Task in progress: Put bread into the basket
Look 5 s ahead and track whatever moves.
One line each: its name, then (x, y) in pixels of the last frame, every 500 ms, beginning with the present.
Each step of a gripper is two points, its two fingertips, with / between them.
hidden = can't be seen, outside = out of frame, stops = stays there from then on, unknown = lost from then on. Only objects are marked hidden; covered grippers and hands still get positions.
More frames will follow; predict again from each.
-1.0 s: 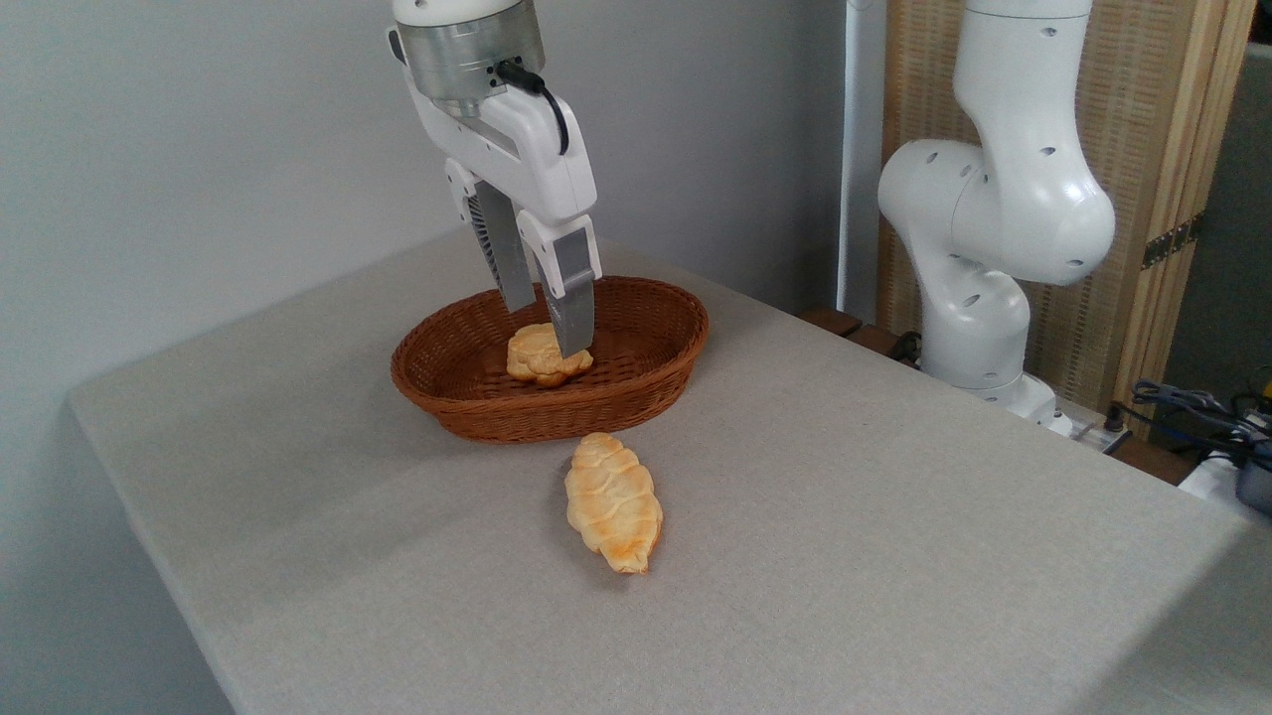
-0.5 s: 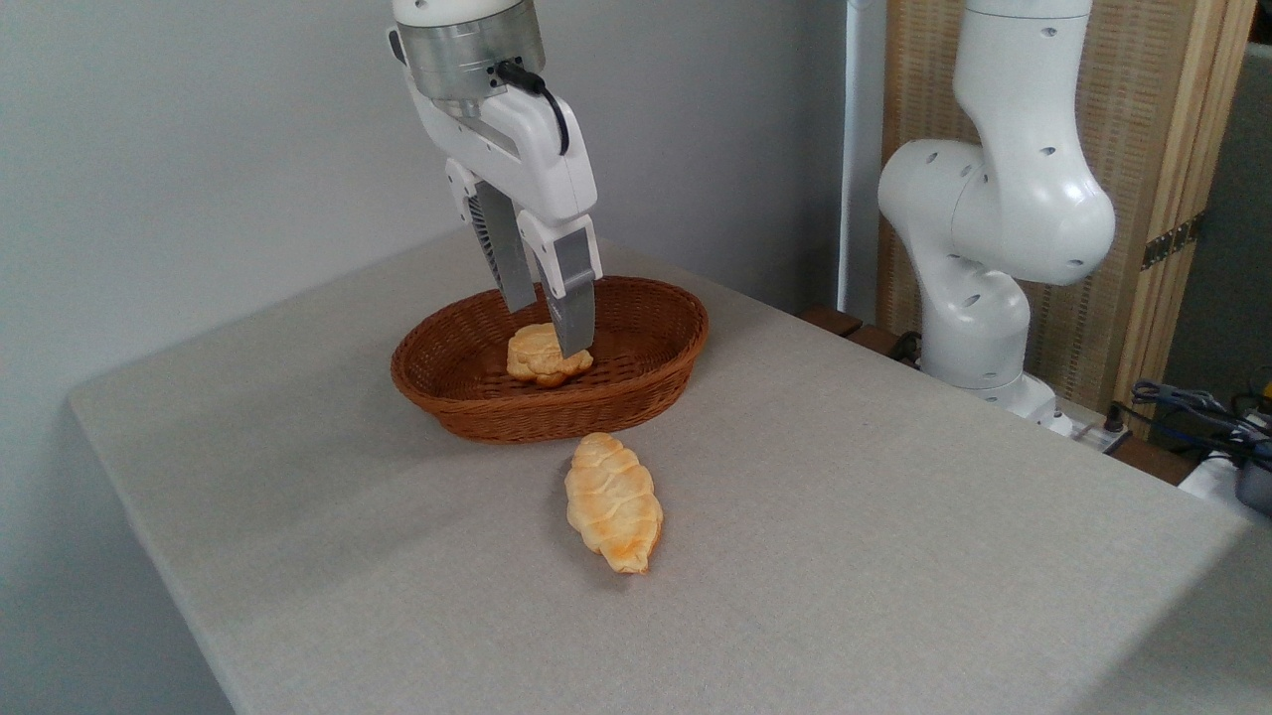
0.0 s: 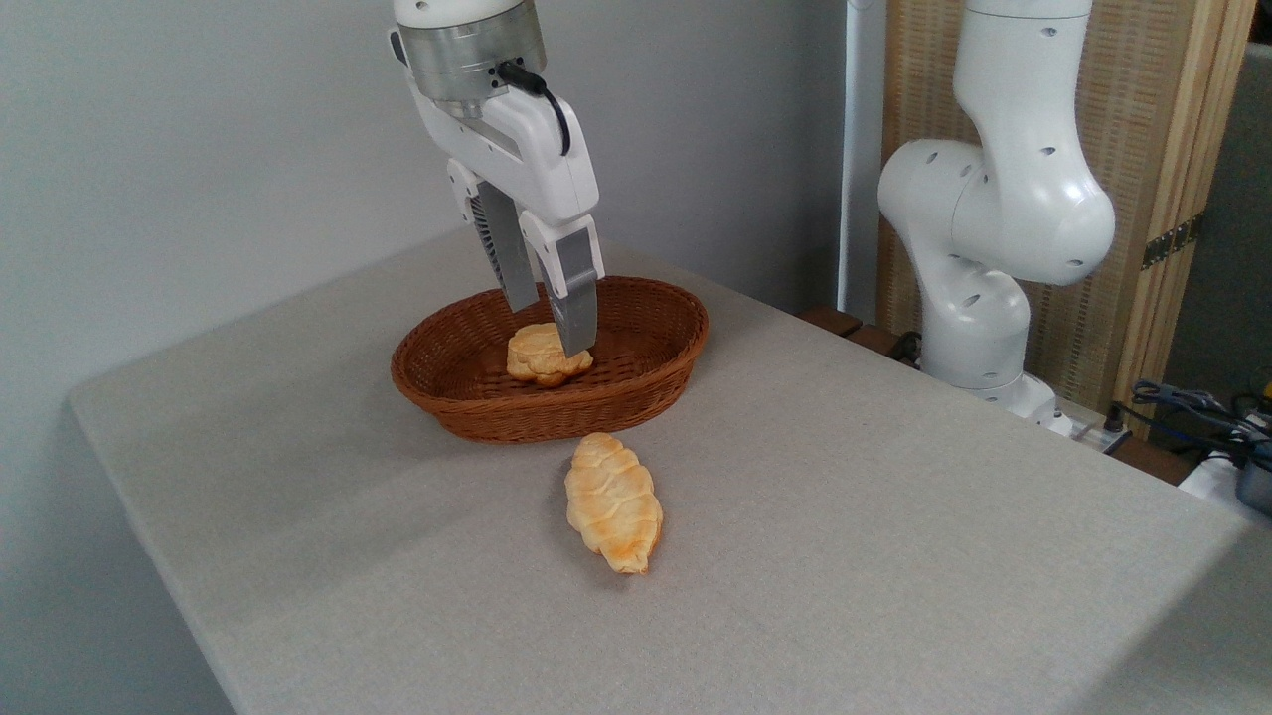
long golden croissant: (614, 503) (614, 503) (614, 503) (614, 503) (614, 503) (614, 503) (615, 503) (617, 502) (618, 500) (611, 496) (587, 483)
robot gripper: (525, 308)/(580, 353) (525, 309)/(580, 354) (526, 311)/(579, 355) (527, 315)/(580, 359) (530, 338)/(592, 380) (539, 400)/(621, 426) (555, 459)/(643, 485) (561, 491)/(647, 517) (575, 492)/(647, 517) (580, 487)/(631, 509) (557, 467)/(604, 490)

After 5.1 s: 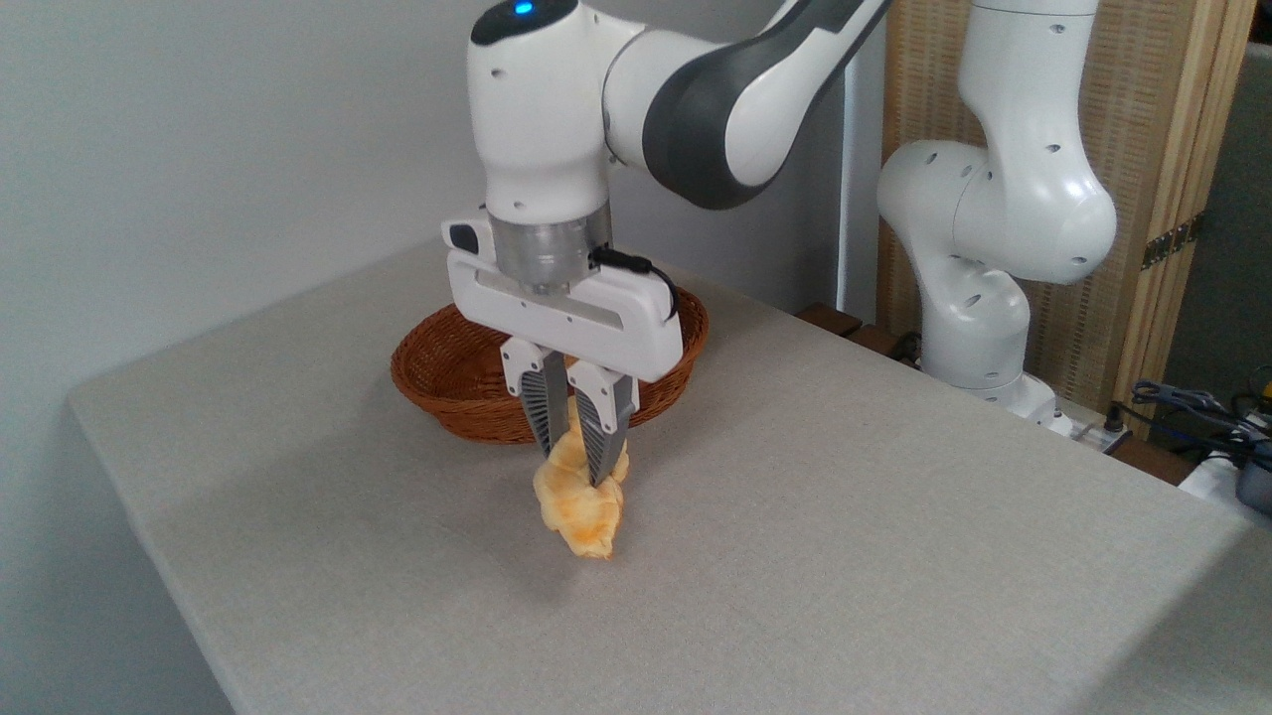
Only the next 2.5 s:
long golden croissant: (582, 481) (554, 392) (525, 304) (534, 310) (543, 316) (527, 314)
robot gripper: (553, 463)/(598, 487) (531, 373)/(567, 396) (509, 284)/(537, 306) (512, 286)/(548, 314) (515, 288)/(559, 322) (477, 270)/(529, 306)

